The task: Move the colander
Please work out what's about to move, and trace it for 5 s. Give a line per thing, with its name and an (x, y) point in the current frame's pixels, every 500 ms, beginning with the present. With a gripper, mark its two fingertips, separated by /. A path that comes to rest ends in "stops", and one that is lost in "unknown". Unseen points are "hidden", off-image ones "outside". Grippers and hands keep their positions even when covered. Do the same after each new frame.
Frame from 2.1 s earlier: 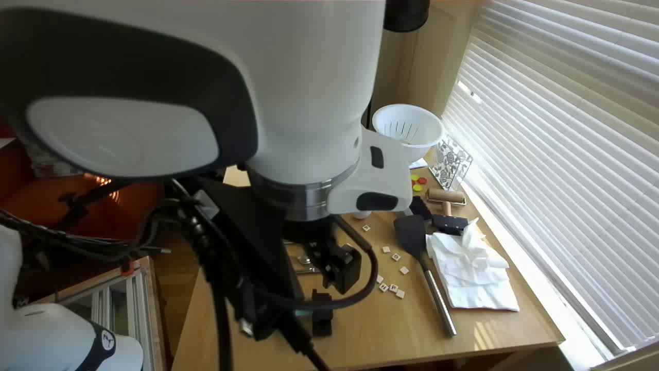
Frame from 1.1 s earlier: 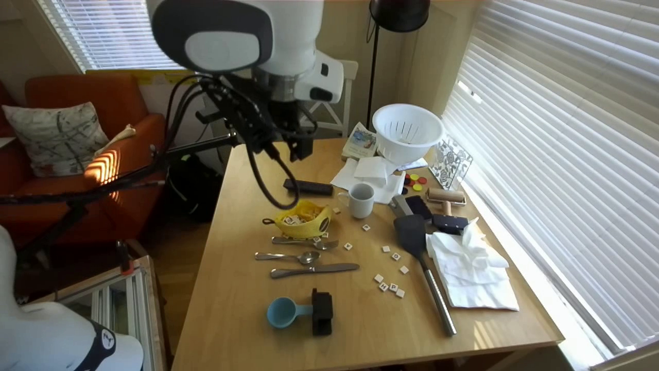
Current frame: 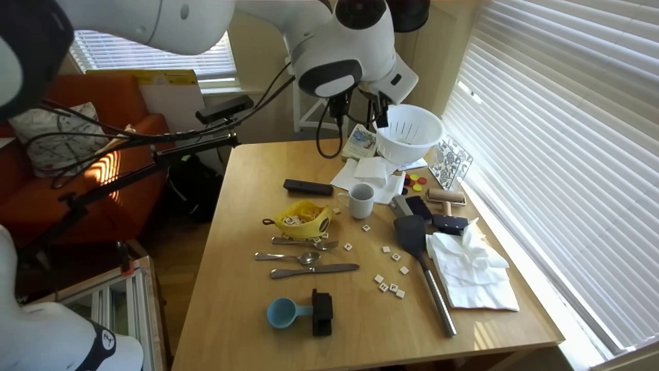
gripper: (384, 123)/(382, 92) (395, 137)/(398, 108) (396, 135)/(399, 105) (388, 126)/(391, 97) (388, 140)/(391, 113) (390, 144)/(394, 118) (391, 149)/(398, 125) (393, 155)/(401, 132) (392, 160)/(400, 140) (393, 159)/(397, 146) (389, 158)/(394, 141)

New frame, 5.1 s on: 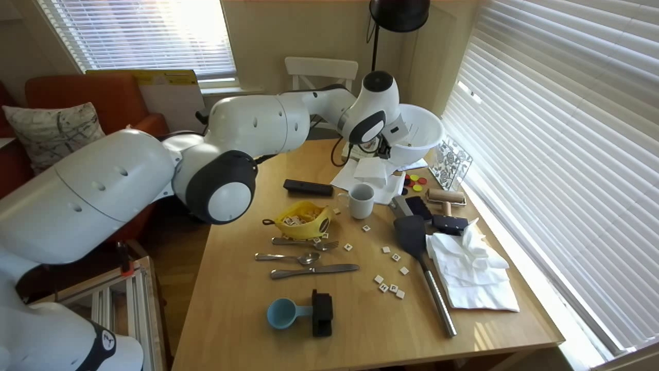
white plastic colander: (407, 134) (404, 133) (403, 134) (402, 115) (405, 102) (396, 109) (374, 129) (357, 134) (340, 135) (339, 134) (346, 145)
gripper: (388, 157)/(393, 140) (388, 147)/(390, 142) (393, 136)/(394, 133) (395, 113)/(396, 111) (399, 99)/(400, 96) (405, 115)/(406, 112) (396, 144)/(397, 141) (383, 152)/(383, 149) (370, 150)/(369, 147) (363, 141)/(363, 138) (373, 148)/(373, 146)

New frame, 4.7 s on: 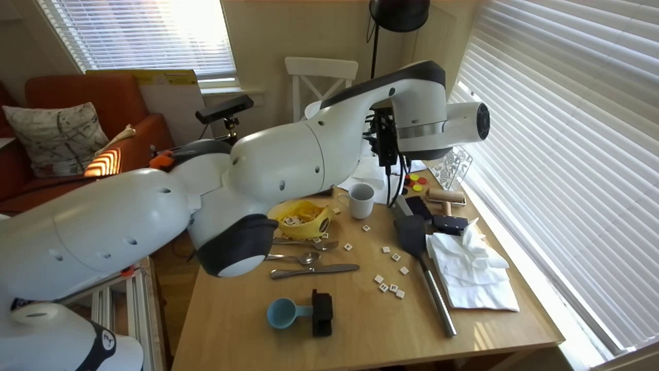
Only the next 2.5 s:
white plastic colander: (341, 133) (348, 150) (354, 160) (356, 160) stops
gripper: (365, 141)/(365, 138) (376, 154)/(376, 151) (379, 163)/(378, 161) (377, 171)/(375, 160) (397, 153)/(394, 126) (426, 136)/(421, 106)

